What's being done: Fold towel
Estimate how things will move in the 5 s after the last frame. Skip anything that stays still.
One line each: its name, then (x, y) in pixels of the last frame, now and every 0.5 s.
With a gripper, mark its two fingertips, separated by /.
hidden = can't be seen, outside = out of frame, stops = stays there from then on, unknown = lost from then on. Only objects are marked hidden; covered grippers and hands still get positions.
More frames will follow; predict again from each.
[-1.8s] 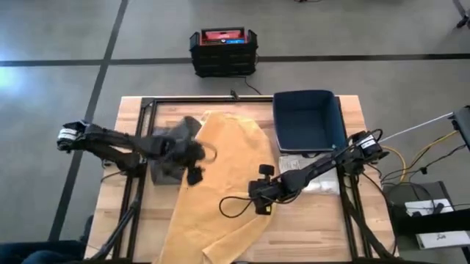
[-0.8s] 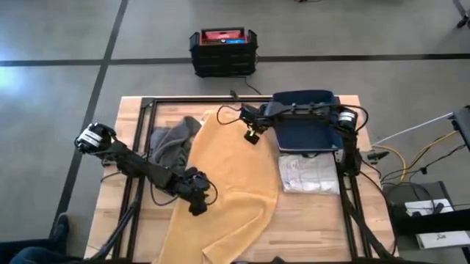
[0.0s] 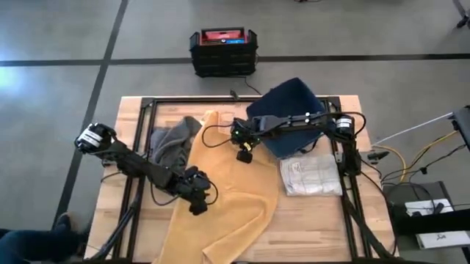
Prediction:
dark blue bin: (287, 119) (285, 120) (297, 117) (306, 115) stops
left gripper: (195, 189)/(197, 191) (195, 189)/(197, 191) (195, 189)/(197, 191) (196, 190)/(197, 191) (196, 191)/(197, 193) (196, 192)/(197, 193) (195, 191)/(197, 193) (196, 192)/(198, 194) (198, 171)/(200, 172) (201, 149)/(202, 151) (203, 128)/(204, 129)
right gripper: (244, 139)/(247, 142) (246, 147)/(249, 149) (249, 141)/(253, 143) (249, 133)/(253, 137) (246, 132)/(252, 136) (245, 132)/(251, 136) (247, 134)/(250, 136) (256, 124)/(259, 126) (258, 143)/(260, 145) (259, 162)/(261, 164) (260, 180)/(262, 183)

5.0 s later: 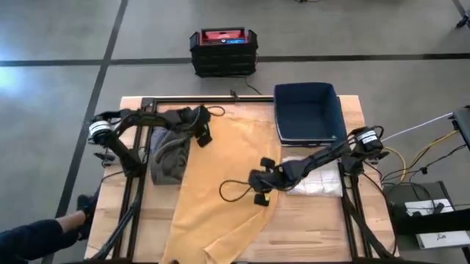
left gripper: (203, 128)/(204, 129) (197, 150)/(199, 153) (192, 173)/(193, 177) (187, 196)/(187, 201) (185, 198)/(186, 202) (183, 200)/(184, 203) (183, 208)/(184, 211) (182, 216)/(184, 219) (182, 224)/(184, 227) (168, 252)/(174, 257) (168, 257)/(175, 261)
right gripper: (260, 180)/(262, 183) (255, 191)/(258, 194) (250, 202)/(253, 206) (245, 213)/(248, 217) (257, 225)/(260, 228) (269, 237)/(271, 240) (269, 241)/(271, 244) (268, 244)/(271, 248) (268, 248)/(271, 252) (264, 257)/(271, 257) (264, 258)/(270, 258)

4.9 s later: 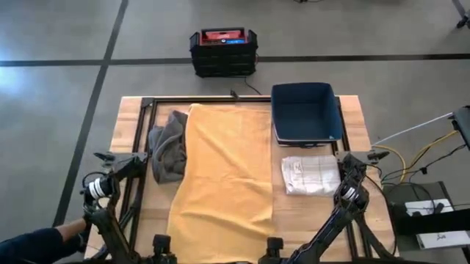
orange towel: (225, 188) (225, 188) (225, 188) (227, 189) (228, 189) (228, 187) (228, 184) (229, 175) (231, 170) (231, 164) (231, 161)
left gripper: (167, 257)/(175, 261) (169, 257)/(173, 260) (170, 258)/(173, 260) (169, 252)/(171, 253) (167, 241)/(169, 243) (170, 226)/(172, 227) (173, 205)/(174, 207) (178, 169)/(179, 170) (183, 152)/(184, 154) (182, 135)/(183, 137) (181, 128)/(184, 129)
right gripper: (264, 258)/(270, 259) (265, 256)/(269, 257) (267, 253)/(269, 254) (274, 254)/(276, 255) (273, 250)/(275, 250) (267, 237)/(270, 238) (259, 218)/(261, 219) (244, 176)/(246, 177) (252, 146)/(254, 147) (263, 133)/(265, 134) (264, 128)/(267, 129)

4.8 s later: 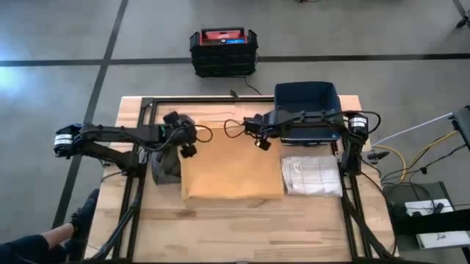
orange towel: (231, 162) (231, 161) (232, 161) (232, 164) (233, 179) (234, 187) (233, 189) stops
left gripper: (181, 129)/(183, 131) (181, 126)/(185, 128) (188, 149)/(195, 150) (190, 187)/(193, 188) (195, 207)/(198, 209) (199, 223)/(202, 225) (200, 226)/(204, 229) (187, 233)/(190, 239) (185, 239)/(190, 245) (192, 236)/(197, 242) (186, 236)/(191, 243)
right gripper: (264, 129)/(267, 130) (264, 125)/(267, 127) (256, 144)/(261, 145) (261, 185)/(264, 186) (270, 200)/(272, 202) (268, 208)/(270, 209) (264, 208)/(266, 209) (265, 207)/(267, 208) stops

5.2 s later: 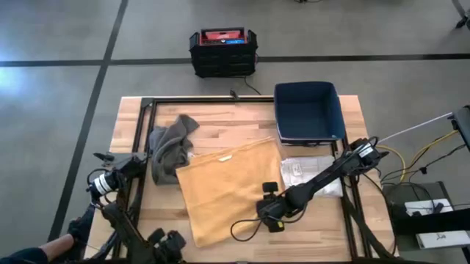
left gripper: (180, 237)/(185, 244) (198, 233)/(204, 240) (193, 233)/(197, 238) (187, 234)/(190, 239) (185, 239)/(190, 246) (188, 242)/(195, 254) (191, 241)/(198, 253) (192, 241)/(200, 254) (198, 239)/(208, 252) (203, 233)/(211, 242) (201, 230)/(206, 236)
right gripper: (268, 205)/(270, 206) (267, 205)/(269, 206) (267, 205)/(269, 206) (267, 205)/(269, 206) (265, 205)/(268, 207) (250, 214)/(253, 216) (223, 225)/(226, 228) (221, 220)/(223, 222) stops

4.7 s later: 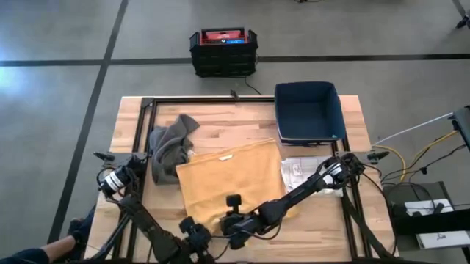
left gripper: (203, 230)/(210, 235) (199, 231)/(203, 236) (191, 240)/(198, 248) (201, 232)/(208, 240) (204, 224)/(209, 230) (196, 232)/(202, 239) (194, 240)/(200, 247) (201, 225)/(206, 231) (183, 234)/(188, 240) (173, 240)/(179, 246) (175, 241)/(181, 248)
right gripper: (219, 218)/(221, 220) (219, 219)/(221, 221) (219, 218)/(221, 220) (219, 218)/(221, 220) (220, 218)/(222, 220) (220, 218)/(222, 220) (220, 218)/(222, 220) (220, 218)/(222, 220) (221, 220)/(223, 222) (219, 224)/(222, 226) (213, 231)/(215, 232)

